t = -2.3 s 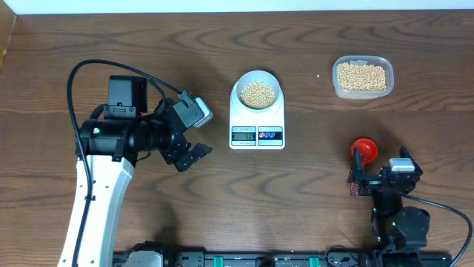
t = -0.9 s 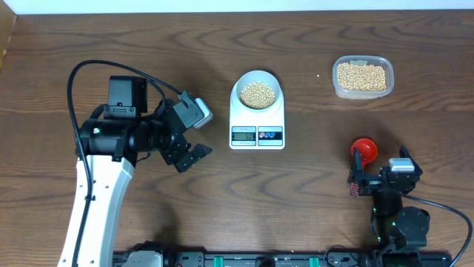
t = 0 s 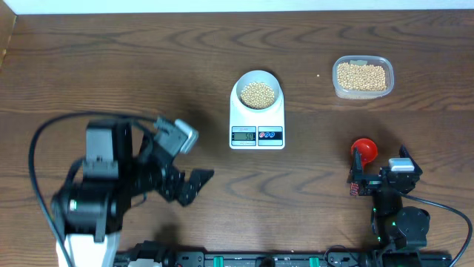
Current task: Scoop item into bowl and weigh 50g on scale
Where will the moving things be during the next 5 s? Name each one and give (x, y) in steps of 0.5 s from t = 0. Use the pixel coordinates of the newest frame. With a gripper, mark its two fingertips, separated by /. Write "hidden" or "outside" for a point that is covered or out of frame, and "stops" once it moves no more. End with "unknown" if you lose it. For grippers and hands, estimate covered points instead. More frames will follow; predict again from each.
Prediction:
robot's left gripper: (182, 145)/(212, 172) (180, 184)/(211, 213) (179, 197)/(211, 228) (185, 200)/(215, 234) (170, 164)/(207, 185) (158, 150)/(195, 158) (155, 149)/(191, 156) (154, 149)/(191, 155) (148, 150)/(186, 153) (144, 150)/(182, 152) (144, 150)/(182, 152)

